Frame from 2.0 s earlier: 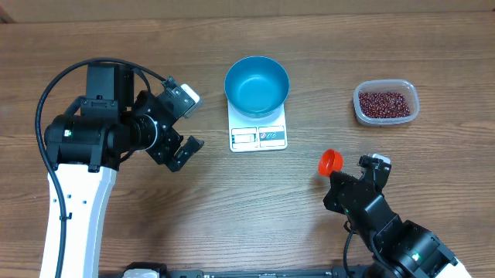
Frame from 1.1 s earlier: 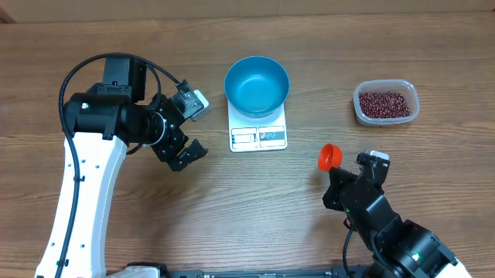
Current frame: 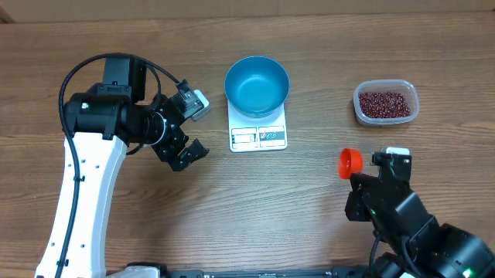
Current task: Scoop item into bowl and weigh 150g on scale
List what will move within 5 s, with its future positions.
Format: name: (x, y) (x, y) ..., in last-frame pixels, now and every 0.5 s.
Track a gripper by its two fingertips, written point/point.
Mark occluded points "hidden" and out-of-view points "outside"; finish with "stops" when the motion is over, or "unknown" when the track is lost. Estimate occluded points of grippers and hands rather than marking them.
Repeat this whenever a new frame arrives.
orange measuring scoop: (351, 166) (353, 151) (350, 150) (368, 130) (390, 132) (390, 130) (395, 127) (410, 123) (412, 104) (406, 104) (400, 106)
robot's right gripper: (355, 177)/(355, 177) (351, 162)/(351, 162) (350, 160)/(350, 160) (365, 144)/(365, 144) (401, 132)/(401, 132) (396, 132)/(396, 132) (398, 127)/(398, 127) (419, 114)/(419, 114) (414, 93)/(414, 93) (407, 96)/(407, 96) (397, 104)/(397, 104)

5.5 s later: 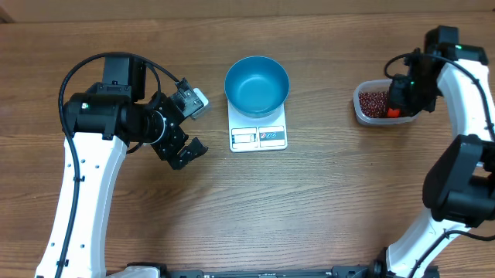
robot's right gripper: (392, 106)/(392, 106) (385, 107)/(385, 107) (384, 108)/(384, 108) (386, 110)/(386, 110) (396, 115)/(396, 115) (397, 115)/(397, 115) (398, 114)/(398, 114) (409, 115)/(409, 115) (408, 113)/(408, 113) stops

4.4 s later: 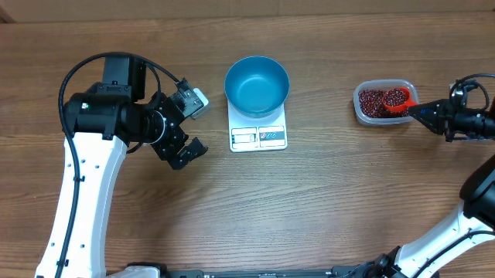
orange measuring scoop: (399, 101) (398, 100) (398, 98) (398, 94) (387, 86) (355, 79) (323, 77) (290, 76) (271, 78) (268, 82) (265, 85)
robot's right gripper: (409, 112)/(409, 112) (408, 111)/(408, 111) (408, 109)/(408, 109) (408, 106)/(408, 106) (397, 99)/(397, 99) (365, 92)/(365, 92) (331, 89)/(331, 89) (305, 90)/(305, 90) (283, 87)/(283, 87) (281, 90)/(281, 90) (277, 91)/(277, 91)

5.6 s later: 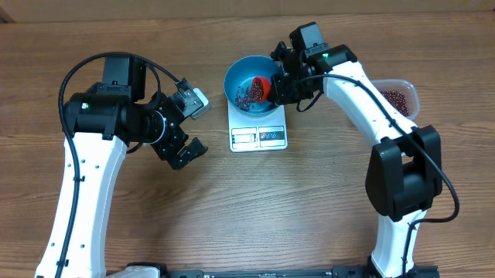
orange measuring scoop: (262, 89) (267, 86) (272, 83) (275, 80) (275, 80) (275, 80) (278, 79) (278, 77) hidden hidden (309, 69)
robot's right gripper: (271, 97)/(271, 97) (277, 96)/(277, 96) (281, 94)/(281, 94) (284, 94)/(284, 94) (284, 94)/(284, 94) (284, 94)/(284, 94) (285, 93)/(285, 93) (284, 86)/(284, 86) (269, 89)/(269, 89) (269, 83)/(269, 83) (324, 88)/(324, 88)

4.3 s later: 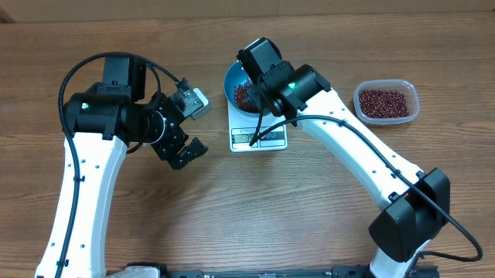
orange measuring scoop: hidden (286, 66) (379, 76) hidden hidden hidden hidden hidden hidden (382, 105) (383, 104)
robot's right gripper: (272, 84)/(272, 84) (286, 85)/(286, 85) (384, 100)/(384, 100) (396, 105)/(396, 105) (400, 109)/(400, 109) (394, 110)/(394, 110) (380, 114)/(380, 114) (376, 114)/(376, 114) (383, 112)/(383, 112) (374, 117)/(374, 117) (381, 116)/(381, 116)

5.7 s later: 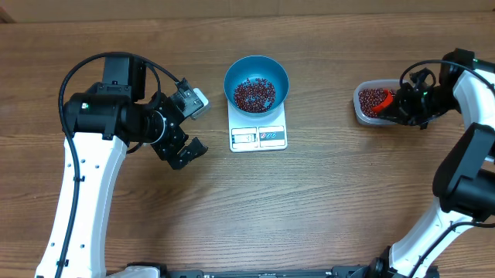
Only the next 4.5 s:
orange measuring scoop: (384, 103) (391, 106) (393, 107) (397, 105) (388, 100) (360, 88) (311, 76) (273, 76) (260, 82) (261, 76)
robot's right gripper: (381, 116)/(381, 116) (388, 119)/(388, 119) (394, 119)/(394, 119) (398, 118)/(398, 118) (394, 115)/(394, 115) (363, 105)/(363, 105) (317, 94)/(317, 94) (282, 95)/(282, 95) (267, 96)/(267, 96) (279, 91)/(279, 91)

